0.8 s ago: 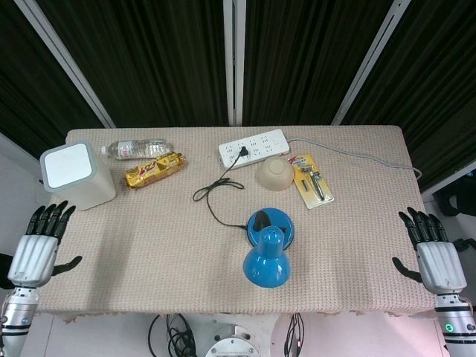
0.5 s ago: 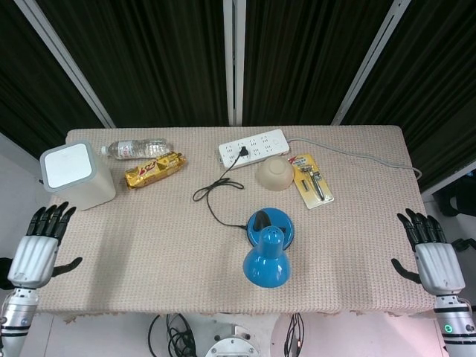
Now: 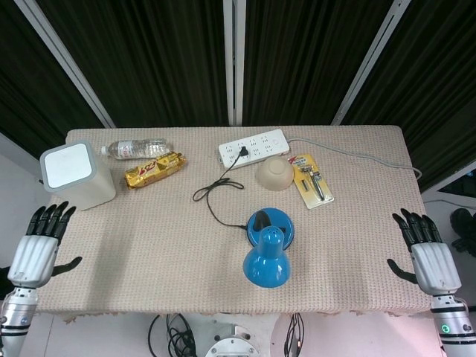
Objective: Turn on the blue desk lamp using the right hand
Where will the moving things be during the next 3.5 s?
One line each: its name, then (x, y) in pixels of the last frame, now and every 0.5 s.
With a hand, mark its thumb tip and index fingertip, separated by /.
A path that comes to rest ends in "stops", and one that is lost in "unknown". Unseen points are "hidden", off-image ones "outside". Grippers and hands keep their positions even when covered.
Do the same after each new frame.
right robot hand: (388, 260)/(393, 214) (379, 250)/(376, 211) (344, 250)/(331, 221) (316, 250)/(298, 227) (304, 251)/(286, 229) (301, 252)/(282, 229) (303, 253)/(284, 229) (312, 240)/(295, 215)

